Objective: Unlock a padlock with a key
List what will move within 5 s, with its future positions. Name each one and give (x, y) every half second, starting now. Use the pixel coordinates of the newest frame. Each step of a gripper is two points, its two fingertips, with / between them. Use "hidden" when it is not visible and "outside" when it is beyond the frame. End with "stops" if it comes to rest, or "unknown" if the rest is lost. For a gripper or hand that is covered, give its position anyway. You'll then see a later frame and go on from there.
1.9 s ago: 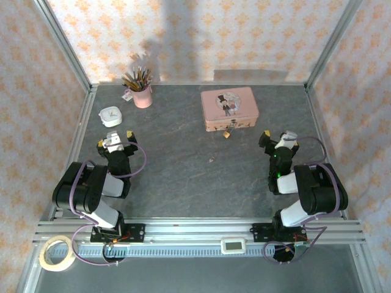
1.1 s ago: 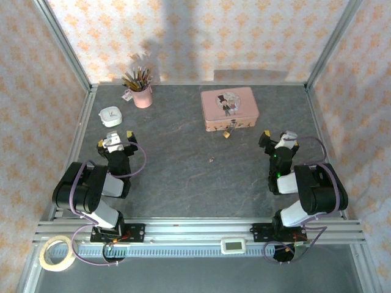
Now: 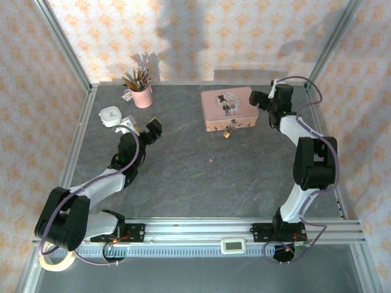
pink tin case: (230, 109) (214, 113) (190, 119) (178, 123) stops
brass padlock: (227, 134) (219, 135) (206, 138) (195, 143) (195, 143) (195, 143) (195, 143) hidden hidden hidden (195, 143)
small silver key: (211, 160) (211, 160) (211, 160) (211, 160) hidden hidden (209, 140) (207, 137) (204, 135) (203, 136) (202, 137)
robot's left gripper: (141, 125)/(158, 118) (157, 138)/(172, 132) (157, 139)/(172, 133) (156, 137)/(170, 131) (151, 137)/(164, 129) (151, 137)/(164, 129) (171, 138)/(180, 134) (197, 129)/(201, 128) (206, 130)/(207, 129) (201, 124)/(201, 124) (204, 131)/(204, 131)
robot's right gripper: (252, 96)/(271, 96) (235, 109)/(247, 106) (204, 117)/(212, 113) (205, 129)/(217, 124) (207, 164)/(215, 161) (210, 158)/(212, 158) (210, 145)/(210, 145) (209, 135)/(209, 135) (208, 134)/(208, 134) (207, 129)/(215, 126) (201, 142)/(203, 138)

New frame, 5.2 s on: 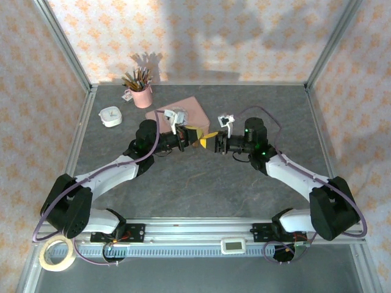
robot's left gripper: (204, 131)/(204, 131) (204, 132)/(204, 132) (183, 122)/(190, 123) (188, 130)/(191, 128) (195, 129)/(197, 126) (199, 129)/(200, 124) (204, 133)/(205, 129) (204, 132)/(204, 129) (204, 130)/(204, 130) (200, 125)/(200, 125) (199, 126)/(199, 126)
robot's right gripper: (201, 143)/(202, 140) (201, 140)/(201, 140) (202, 144)/(202, 144) (202, 140)/(202, 139) (204, 138)/(204, 138) (206, 136)/(206, 136) (200, 141)/(200, 141) (204, 138)/(204, 138) (202, 143)/(208, 136) (206, 128)/(214, 123) (202, 132)/(202, 130)

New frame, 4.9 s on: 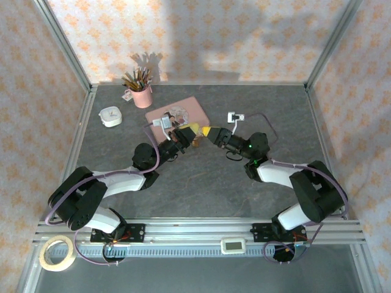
robot's left gripper: (199, 125)/(199, 125) (200, 126)/(200, 126) (199, 127)/(199, 127) (180, 122)/(185, 125) (186, 149)/(196, 143) (194, 149)/(203, 143) (197, 144)/(204, 138) (197, 146)/(200, 144) (192, 153)/(201, 152) (193, 145)/(206, 140) (195, 142)/(199, 140)
robot's right gripper: (201, 131)/(202, 129) (203, 133)/(203, 130) (199, 136)/(198, 135) (199, 136)/(199, 136) (216, 134)/(216, 134) (223, 137)/(223, 137) (224, 139)/(224, 139) (221, 142)/(221, 142) stops

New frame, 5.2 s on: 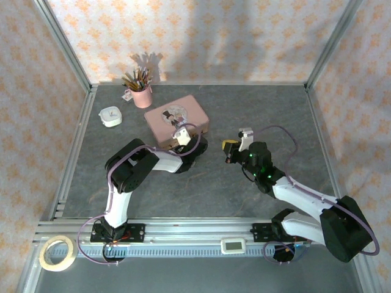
pink tin case: (177, 122) (182, 121) (187, 120) (191, 119) (193, 119) stops
small silver key: hidden hidden (216, 158) (214, 156) (213, 153) (214, 150) (213, 151) (213, 152) (212, 150) (210, 148) (209, 146)
robot's left gripper: (196, 140)/(198, 140) (195, 147)/(196, 146) (206, 144)/(206, 143) (211, 144)/(212, 143) (212, 143)/(212, 143) (212, 144)/(212, 143) (211, 143)/(212, 143) (212, 144)/(213, 143) (212, 143)/(213, 142) (211, 143)/(212, 142) (210, 140)/(210, 139)
robot's right gripper: (223, 142)/(223, 142) (219, 153)/(219, 153) (217, 159)/(217, 159) (215, 158)/(215, 158) (214, 156)/(214, 156) (215, 152)/(215, 152) (215, 154)/(215, 154) (214, 154)/(214, 154) (213, 153)/(213, 153) (210, 150)/(210, 150) (209, 147)/(209, 147)

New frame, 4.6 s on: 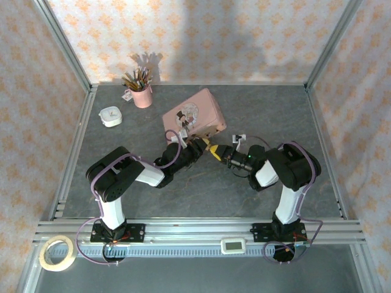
pink tin case: (194, 118) (195, 117) (196, 118) (196, 119) (195, 120) (196, 126) (207, 129) (211, 130) stops
brass padlock: (206, 143) (204, 140) (203, 139) (203, 138) (202, 138) (204, 142) (208, 149) (210, 154) hidden hidden hidden
small silver key: (210, 148) (209, 146) (208, 144) (208, 143) (208, 144) (209, 149) (212, 157) (214, 161) hidden hidden hidden
robot's left gripper: (211, 142)/(212, 142) (209, 139)/(210, 139) (210, 133)/(211, 133) (210, 134)/(210, 134) (208, 138)/(208, 138) (209, 140)/(210, 139) (214, 147)/(215, 147) (211, 152)/(218, 150) (183, 144)/(191, 139) (174, 144)/(181, 139) (170, 145)/(177, 139)
robot's right gripper: (210, 150)/(210, 150) (209, 147)/(209, 147) (209, 140)/(209, 140) (209, 142)/(209, 142) (214, 143)/(213, 148) (221, 135)/(224, 138) (233, 135)/(240, 137) (229, 142)/(237, 143) (204, 148)/(213, 145) (195, 160)/(204, 155) (204, 159)/(211, 153)

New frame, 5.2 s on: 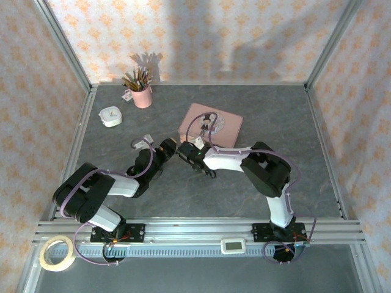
pink tin case: (211, 130) (211, 130) (211, 130) (200, 128) (196, 129) (196, 128) stops
robot's left gripper: (170, 145)/(176, 139) (169, 145)/(176, 139) (177, 145)/(181, 141) (196, 153)/(199, 149) (198, 150)/(201, 147) (198, 150)/(201, 146) (201, 150)/(203, 148) (202, 149)/(202, 149) (202, 150)/(202, 150) stops
robot's right gripper: (204, 159)/(210, 154) (207, 155)/(209, 154) (204, 158)/(205, 157) (202, 158)/(203, 157) (199, 161)/(200, 160) (198, 158)/(198, 157) (198, 159)/(199, 159) (198, 158)/(199, 158) (198, 155)/(204, 152) (199, 164)/(205, 160) (201, 162)/(201, 162)

